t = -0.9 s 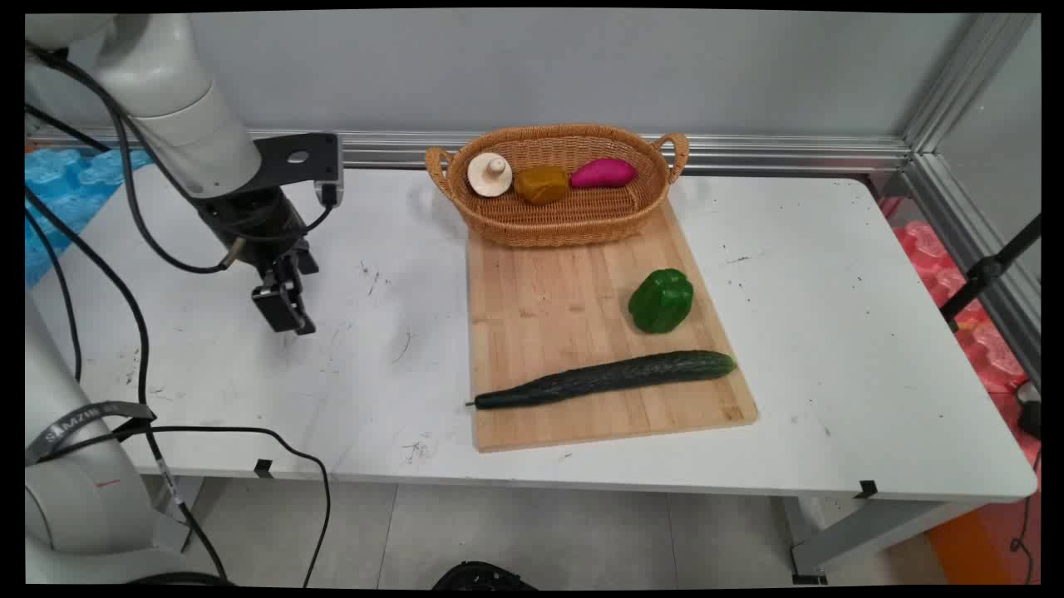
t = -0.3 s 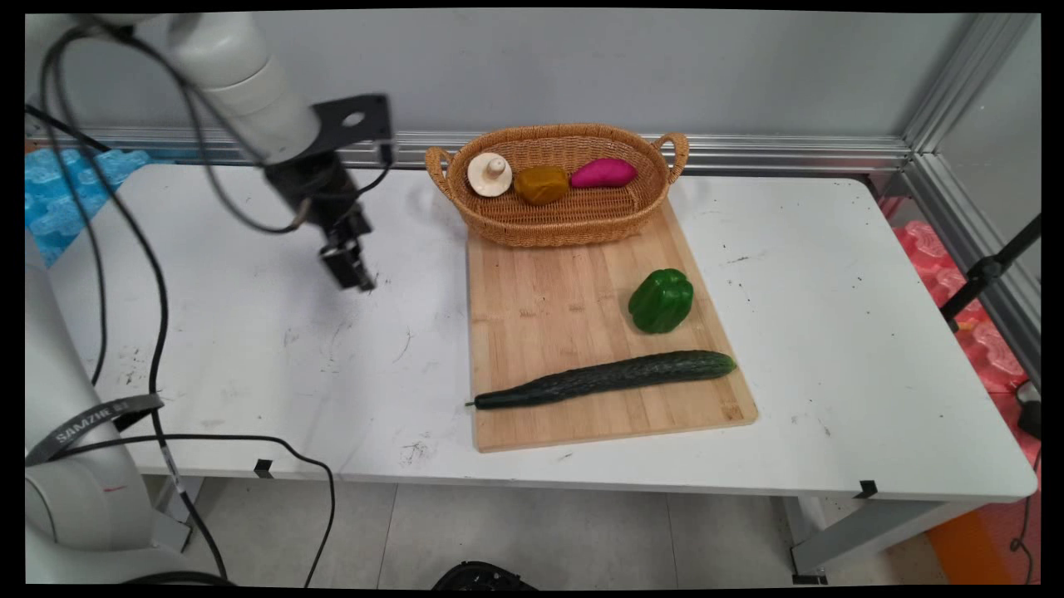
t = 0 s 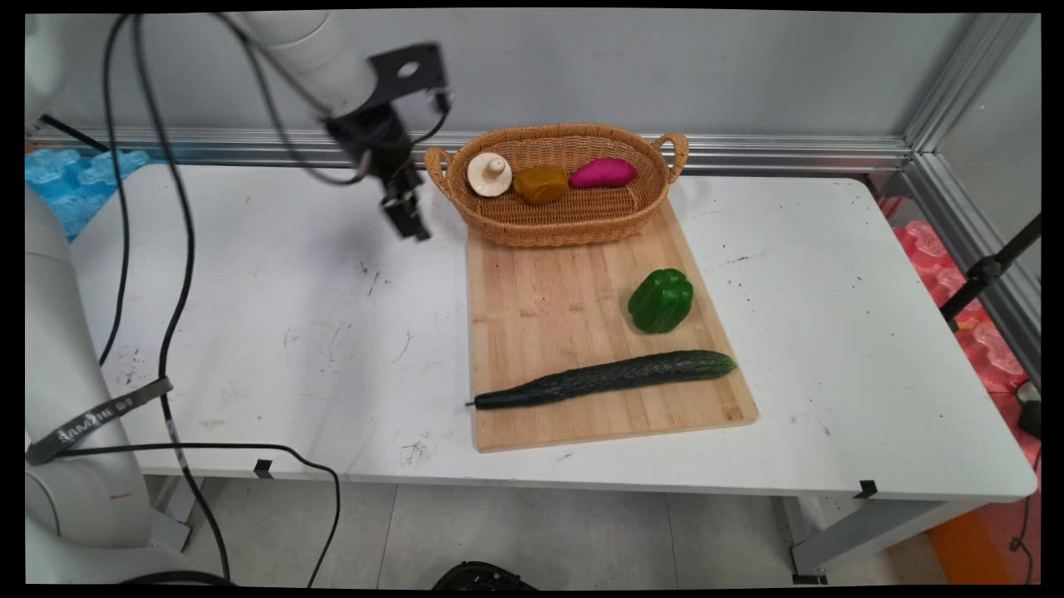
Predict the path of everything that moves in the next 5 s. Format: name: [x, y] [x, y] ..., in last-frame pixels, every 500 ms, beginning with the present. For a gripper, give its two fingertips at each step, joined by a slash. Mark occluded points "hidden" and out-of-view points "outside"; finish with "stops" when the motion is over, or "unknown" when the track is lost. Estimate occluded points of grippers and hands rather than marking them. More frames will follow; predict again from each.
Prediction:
yellow-brown potato: [540, 183] [540, 183] [540, 183] [540, 183] [540, 183] [540, 183] [539, 184] [545, 177] [558, 181] [572, 186] [578, 200]
gripper: [424, 238]/[416, 184] [484, 187]/[476, 136] [512, 179]/[504, 131] [530, 183]/[521, 139] [547, 186]/[537, 146] [553, 192]/[545, 157] [552, 198]/[544, 168] [558, 188]/[550, 162] [573, 194]/[564, 165] [588, 201]/[578, 170] [594, 216]/[584, 183]

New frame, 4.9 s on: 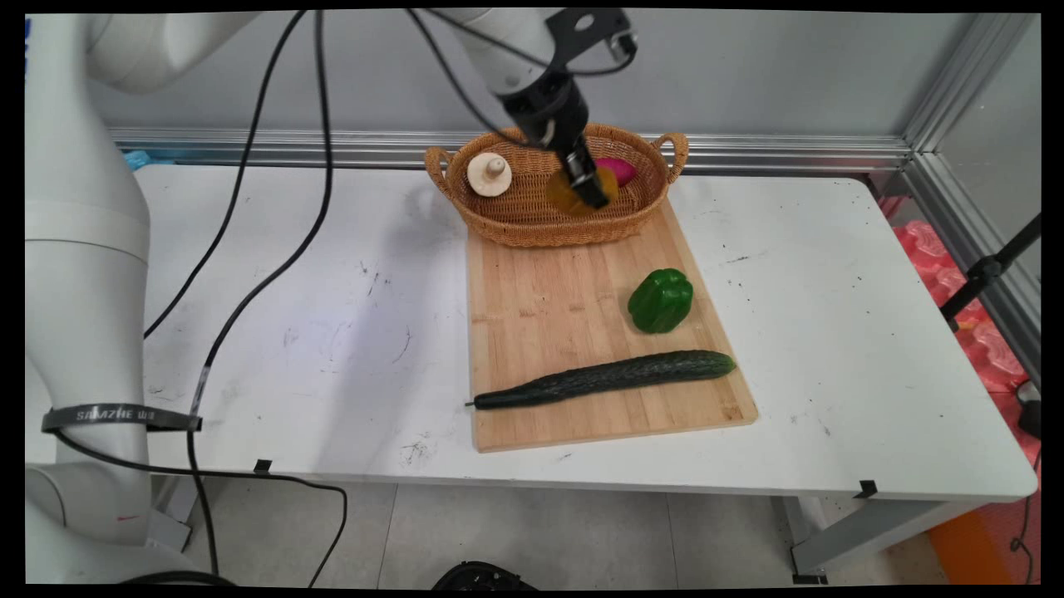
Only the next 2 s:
yellow-brown potato: [582, 189] [567, 229] [552, 268] [544, 299] [547, 311]
gripper: [598, 206]/[588, 173] [581, 245]/[574, 212] [564, 284]/[559, 251] [553, 316]/[550, 283] [555, 327]/[552, 294]

